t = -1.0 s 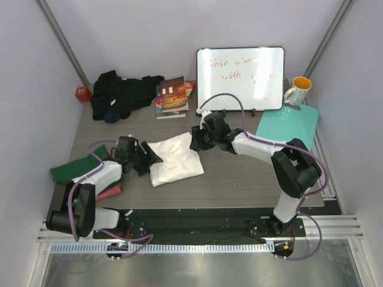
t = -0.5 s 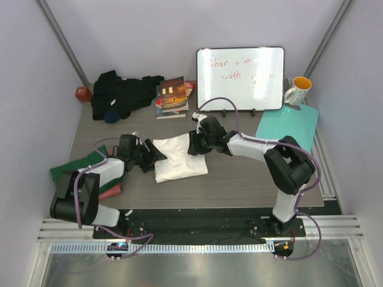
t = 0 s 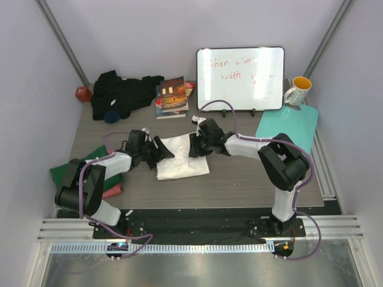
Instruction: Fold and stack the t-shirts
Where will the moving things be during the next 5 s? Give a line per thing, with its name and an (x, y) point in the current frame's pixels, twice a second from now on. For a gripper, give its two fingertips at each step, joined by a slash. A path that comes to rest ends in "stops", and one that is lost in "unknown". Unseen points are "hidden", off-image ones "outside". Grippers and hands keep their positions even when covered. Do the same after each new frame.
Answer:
folded white t-shirt: (181, 157) (181, 157) (168, 158) (154, 159) (134, 160) (112, 161) (104, 157) (95, 168) (89, 170) (88, 173) (89, 179)
robot's left gripper: (164, 163)/(173, 156) (170, 162)/(170, 162) (162, 163)/(162, 163) (144, 159)/(145, 159) (123, 158)/(124, 157) (104, 152)/(105, 152) (94, 148)/(95, 147) (84, 166)/(84, 166) (78, 175)/(78, 174) (77, 177)/(77, 176) (71, 182)/(82, 174)
robot's right gripper: (190, 155)/(196, 153) (190, 155)/(196, 153) (196, 146)/(204, 144) (203, 145)/(212, 143) (204, 148)/(213, 146) (203, 150)/(212, 148) (204, 153)/(212, 151) (202, 154)/(210, 152) (200, 158)/(207, 156) stops

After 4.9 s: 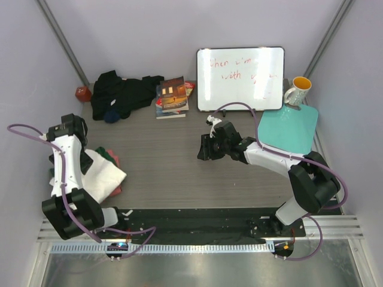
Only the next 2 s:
robot's left gripper: (71, 182)/(82, 174) (69, 180)/(79, 173) (84, 169)/(94, 162) (141, 143)/(153, 140) (157, 145)/(169, 143)
robot's right gripper: (198, 157)/(206, 155) (198, 157)/(205, 156) (198, 157)/(206, 156) (207, 158)/(216, 157) (215, 155)/(225, 155)

